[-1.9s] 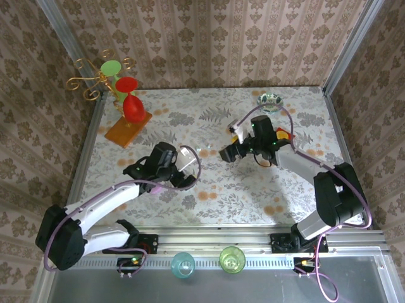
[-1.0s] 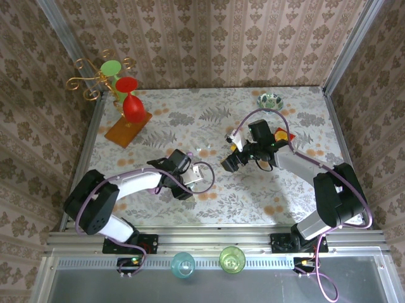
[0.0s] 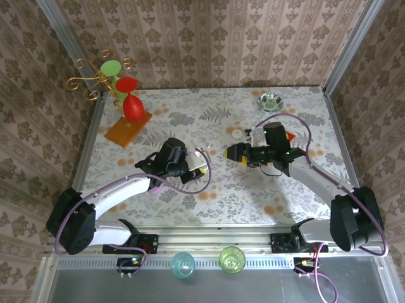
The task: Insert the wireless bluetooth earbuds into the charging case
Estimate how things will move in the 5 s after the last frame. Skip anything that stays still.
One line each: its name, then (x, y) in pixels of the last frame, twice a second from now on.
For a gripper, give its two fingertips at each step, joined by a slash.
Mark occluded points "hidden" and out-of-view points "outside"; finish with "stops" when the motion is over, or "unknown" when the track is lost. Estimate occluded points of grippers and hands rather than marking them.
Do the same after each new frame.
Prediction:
mint green charging case: (200, 165) (208, 157) (211, 157) (214, 150) (216, 142) (216, 135) (216, 127) (216, 124) (216, 125) stops
robot's left gripper: (201, 163)/(204, 170) (207, 157)/(209, 164) (208, 157)/(211, 164) (208, 153)/(212, 166) (200, 136)/(212, 156) (206, 120)/(215, 138) (214, 123)/(218, 135) (215, 123)/(219, 136) (216, 122)/(219, 134) (216, 123)/(219, 135) (217, 125)/(219, 134)
robot's right gripper: (224, 155)/(233, 159) (213, 163)/(219, 167) (211, 157)/(217, 160) (212, 155)/(214, 156) (222, 133)/(222, 136) (224, 123)/(223, 125) (224, 122)/(223, 125) (224, 122)/(223, 125) (224, 122)/(223, 125) (223, 123)/(222, 126) (223, 122)/(222, 129)

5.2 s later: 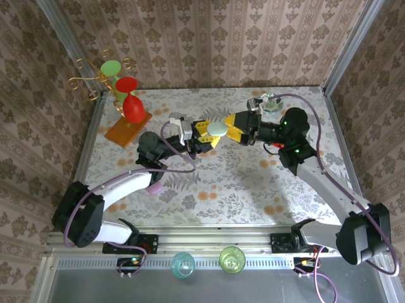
mint green charging case: (217, 129) (215, 135) (217, 136) (217, 137) (217, 137) (214, 135) (204, 131) (197, 132) (195, 134) stops
robot's left gripper: (216, 127)/(219, 136) (214, 135)/(216, 143) (216, 135)/(218, 143) (216, 137)/(218, 145) (216, 139)/(218, 146) (216, 138)/(218, 145) (202, 132)/(205, 138) (195, 134)/(198, 141) stops
robot's right gripper: (225, 121)/(224, 130) (220, 145)/(226, 130) (220, 148)/(227, 131) (220, 142)/(229, 127) (223, 133)/(233, 120) (223, 131)/(233, 119) (228, 127)/(240, 118) (216, 137)/(230, 137) (210, 141)/(217, 141) (207, 145)/(213, 145) (210, 147)/(213, 146)

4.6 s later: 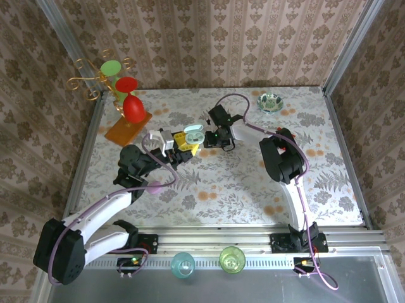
robot's right gripper: (207, 145)/(212, 145) (212, 150)/(216, 149) (234, 175)/(238, 174) (236, 173)/(248, 171) (215, 166)/(225, 167) (211, 159)/(221, 161) (213, 150)/(223, 151) (218, 153)/(226, 151) (220, 154)/(225, 152) (225, 159)/(228, 157) (233, 173)/(238, 170)

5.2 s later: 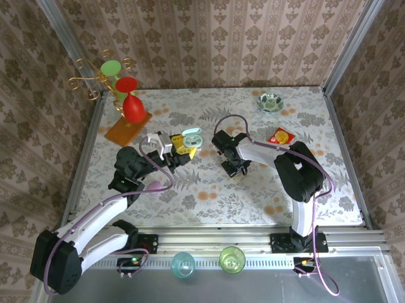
mint green earbud: hidden hidden hidden hidden hidden hidden hidden hidden (207, 131) (200, 132) (196, 133)
robot's right gripper: (233, 172)/(241, 167) (232, 169)/(241, 165) (230, 164)/(238, 162) (234, 168)/(239, 166) (234, 171)/(238, 170) (237, 171)/(240, 170) (236, 155)/(240, 155) (223, 144)/(226, 144) (211, 134)/(214, 133) (200, 134)/(203, 134) (199, 133)/(202, 133)

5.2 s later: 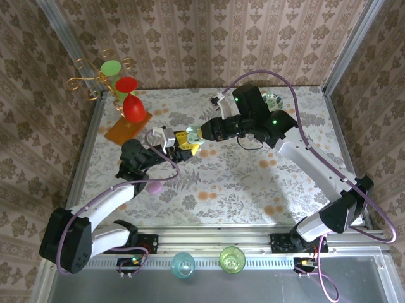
mint green charging case: (196, 135) (195, 135) (194, 133) (188, 132) (187, 134) (187, 135) (187, 136) (187, 136) (187, 135) (186, 132) (186, 129)
mint green earbud: (199, 150) (199, 150) (199, 150) (199, 150) (199, 150) hidden hidden hidden hidden hidden (202, 126)
robot's left gripper: (195, 137)/(198, 144) (195, 137)/(198, 143) (193, 135)/(196, 142) (187, 133)/(191, 140) (186, 135)/(189, 142) (186, 137)/(189, 145) (186, 137)/(189, 145) (186, 137)/(189, 145) (186, 137)/(189, 145) (185, 133)/(189, 140) (185, 130)/(189, 137)
robot's right gripper: (199, 133)/(201, 132) (199, 134)/(203, 132) (205, 132)/(214, 128) (216, 130)/(227, 130) (201, 142)/(208, 140) (194, 147)/(200, 143) (197, 149)/(201, 146) (196, 148)/(200, 145) (199, 150)/(202, 148) (217, 137)/(221, 136) (211, 123)/(214, 123)

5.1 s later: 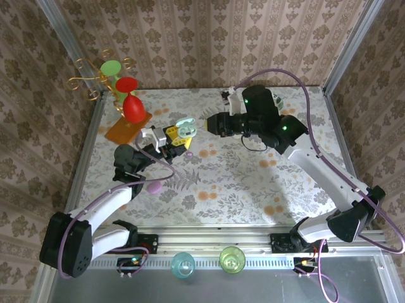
mint green charging case: (186, 129) (185, 128) (183, 127) (182, 125) (179, 123) (178, 122) (178, 122) (177, 121) (175, 121) (172, 120) (170, 119)
mint green earbud: (190, 131) hidden hidden hidden hidden hidden hidden (180, 122) hidden hidden hidden
mint green earbud: (202, 126) hidden hidden hidden hidden hidden (175, 126) (174, 125) hidden hidden hidden
robot's left gripper: (185, 130)/(189, 136) (185, 128)/(189, 135) (182, 127)/(187, 134) (182, 126)/(186, 133) (180, 126)/(185, 131) (178, 126)/(183, 131) (177, 125)/(182, 130) (177, 124)/(182, 129) (173, 121)/(179, 126) (171, 121)/(178, 126) (170, 122)/(176, 127)
robot's right gripper: (205, 124)/(208, 124) (176, 124)/(179, 123) (176, 126)/(179, 125) (175, 128)/(178, 126) (175, 125)/(178, 123) (173, 124)/(176, 123) (180, 125)/(183, 124) (190, 123)/(193, 122) (174, 119)/(177, 118) (167, 120)/(170, 119) (166, 123)/(169, 122)

